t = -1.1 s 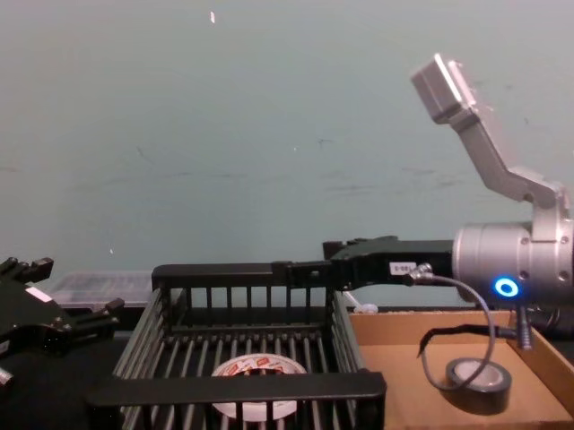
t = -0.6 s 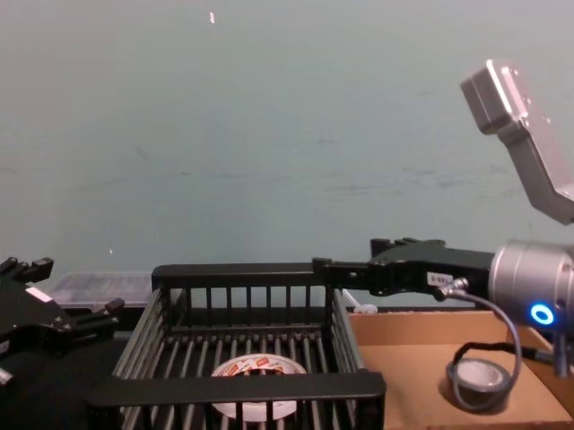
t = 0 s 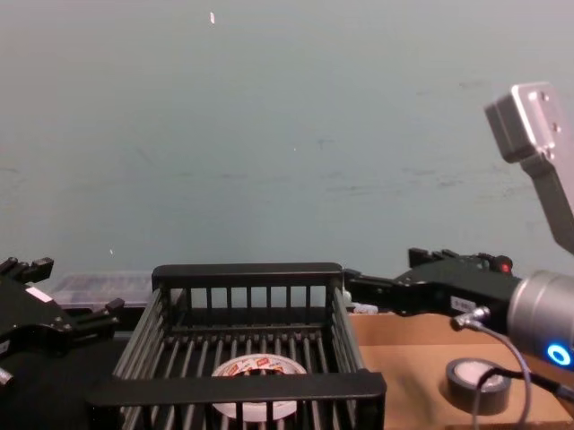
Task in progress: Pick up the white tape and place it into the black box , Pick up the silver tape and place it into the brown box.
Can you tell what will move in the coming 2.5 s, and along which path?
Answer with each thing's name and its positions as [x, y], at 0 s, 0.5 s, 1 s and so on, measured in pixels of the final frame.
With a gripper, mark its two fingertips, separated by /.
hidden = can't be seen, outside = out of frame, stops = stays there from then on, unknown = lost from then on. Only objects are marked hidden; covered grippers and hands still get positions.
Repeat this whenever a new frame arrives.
right gripper: [346, 279]/[411, 257] [401, 291]/[474, 271] [422, 310]/[498, 288] stops

